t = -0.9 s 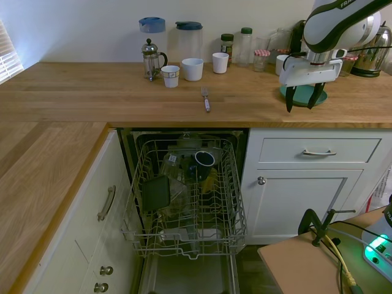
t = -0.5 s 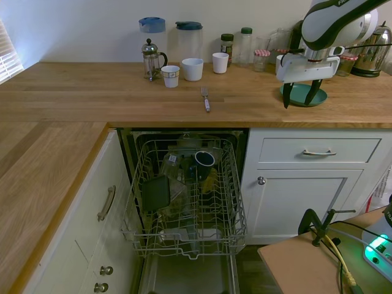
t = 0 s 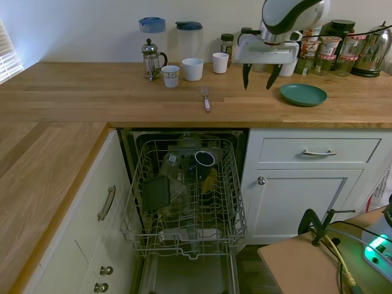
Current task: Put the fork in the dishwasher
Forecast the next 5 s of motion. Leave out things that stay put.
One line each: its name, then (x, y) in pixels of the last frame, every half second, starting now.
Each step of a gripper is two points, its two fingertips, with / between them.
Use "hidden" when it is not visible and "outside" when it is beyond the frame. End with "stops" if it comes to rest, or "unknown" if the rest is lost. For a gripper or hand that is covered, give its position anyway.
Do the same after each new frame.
white-handled fork: (206, 100) (206, 100) (206, 100) (206, 100) (206, 100) (206, 100) (206, 100) (207, 99) (212, 95) (215, 98) (220, 119)
robot gripper: (246, 89)/(268, 89) (214, 87)/(234, 87) (197, 97)/(217, 97) (198, 98)/(219, 99) (200, 100)/(220, 100) (201, 100)/(217, 100) (203, 100)/(211, 100) (206, 100)/(208, 100) (210, 93)/(213, 93) (213, 92)/(216, 92) (218, 110)/(221, 110)

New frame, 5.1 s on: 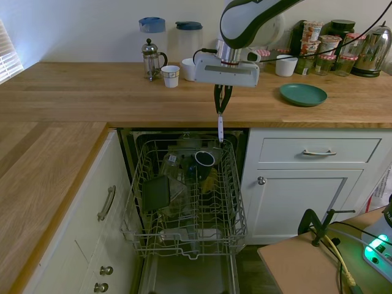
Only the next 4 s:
white-handled fork: (221, 123) (217, 143) (219, 171) (221, 203) (217, 209) (216, 208) (211, 222) stops
robot gripper: (219, 113)/(222, 113) (215, 133)/(219, 133) (217, 161)/(220, 162) (219, 192)/(223, 193) (216, 198)/(219, 199) (214, 197)/(218, 198) (208, 197)/(221, 198) (197, 195)/(223, 198) (195, 182)/(224, 182)

